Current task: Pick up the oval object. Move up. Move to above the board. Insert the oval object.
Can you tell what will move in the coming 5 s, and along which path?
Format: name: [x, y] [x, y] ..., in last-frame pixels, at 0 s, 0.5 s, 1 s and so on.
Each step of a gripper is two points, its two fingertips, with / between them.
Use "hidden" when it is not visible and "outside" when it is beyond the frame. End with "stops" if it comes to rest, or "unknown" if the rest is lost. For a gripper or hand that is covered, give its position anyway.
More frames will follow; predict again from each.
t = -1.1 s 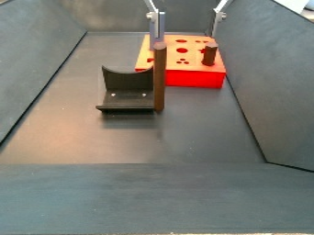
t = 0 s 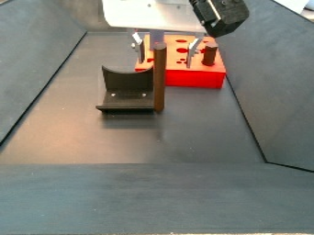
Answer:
long brown oval peg: [159, 77] [162, 77] [164, 78] [165, 65] [181, 46] [201, 31] [203, 15] [191, 6] [183, 2] hidden hidden
gripper: [144, 61]/[185, 65] [155, 63]/[173, 64] [156, 62]/[174, 63] [156, 49]/[175, 51] [168, 26]/[192, 27] outside outside outside outside outside outside

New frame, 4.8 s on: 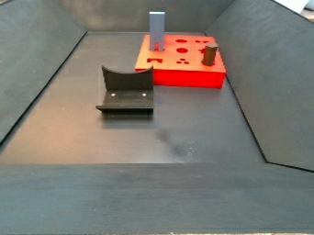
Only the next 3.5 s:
long brown oval peg: hidden [178, 0] [178, 4] [178, 9] [178, 13] [179, 17] [184, 18] [182, 26]
gripper: outside outside outside outside outside/[183, 0] outside/[182, 0] outside/[188, 3] [182, 15]/[183, 19]

